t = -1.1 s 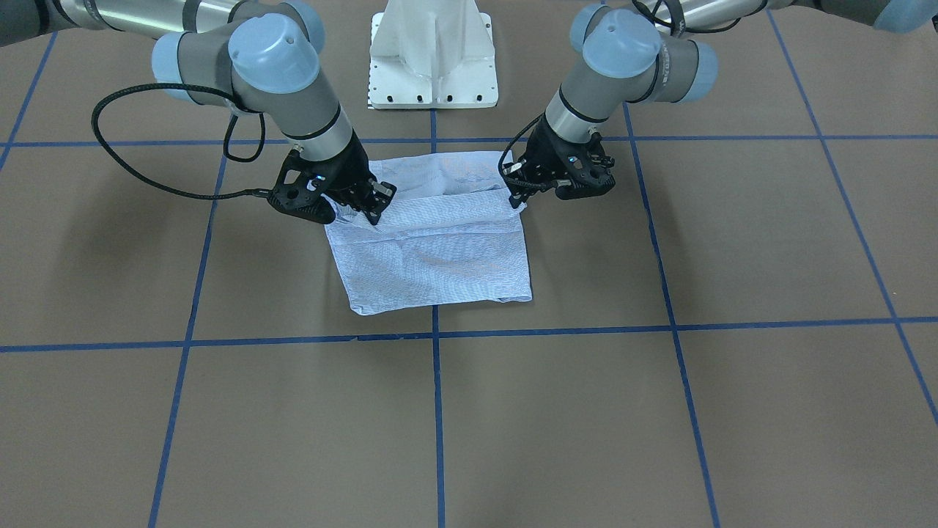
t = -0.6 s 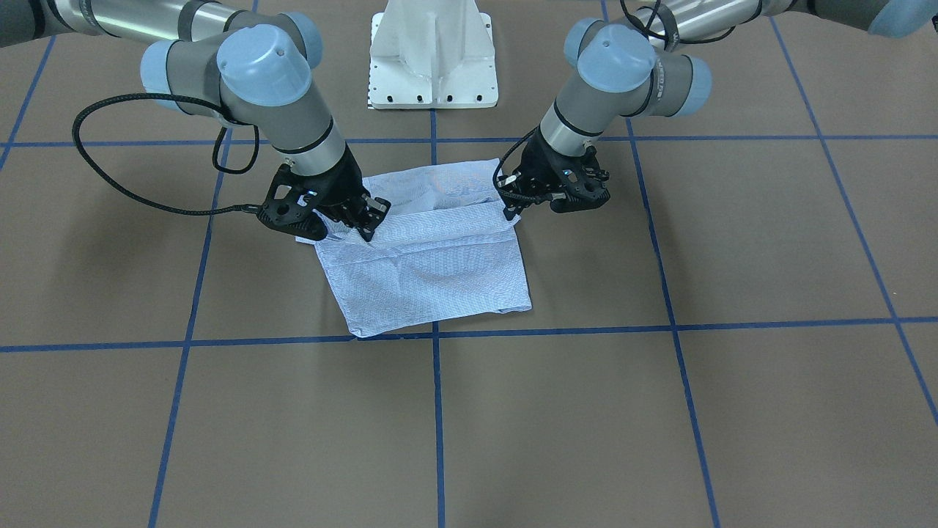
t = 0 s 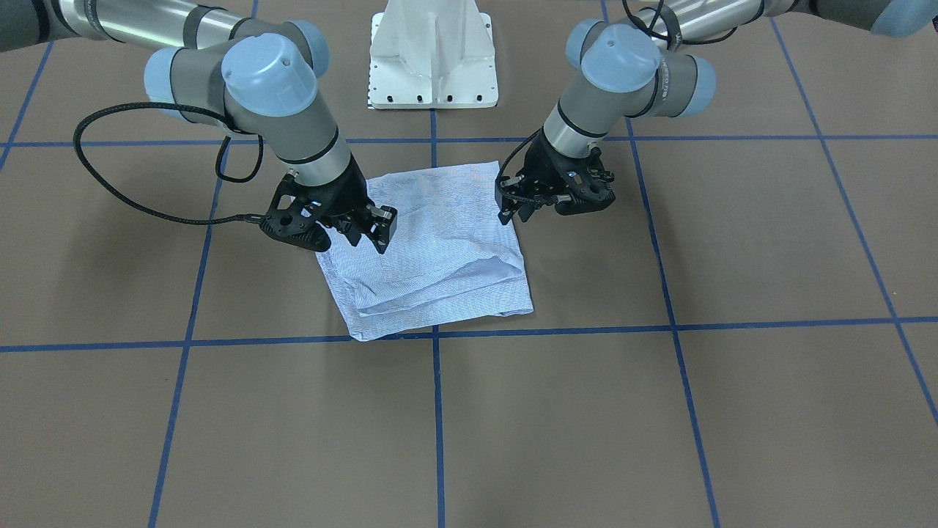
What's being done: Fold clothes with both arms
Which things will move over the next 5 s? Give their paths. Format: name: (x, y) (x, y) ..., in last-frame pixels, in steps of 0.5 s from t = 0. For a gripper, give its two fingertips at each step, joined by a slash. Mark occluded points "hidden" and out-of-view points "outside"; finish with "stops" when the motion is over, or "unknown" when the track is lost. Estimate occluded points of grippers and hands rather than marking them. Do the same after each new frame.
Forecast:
robot's left gripper: (517, 221)/(504, 223) (550, 223)/(506, 230) (603, 237)/(556, 240) (738, 256)/(683, 250) (928, 241)/(861, 230) outside/(929, 209) outside outside outside stops
robot's right gripper: (384, 250)/(359, 243) (405, 245)/(354, 234) (384, 255)/(327, 254) (223, 288)/(151, 294) outside outside outside outside outside outside outside

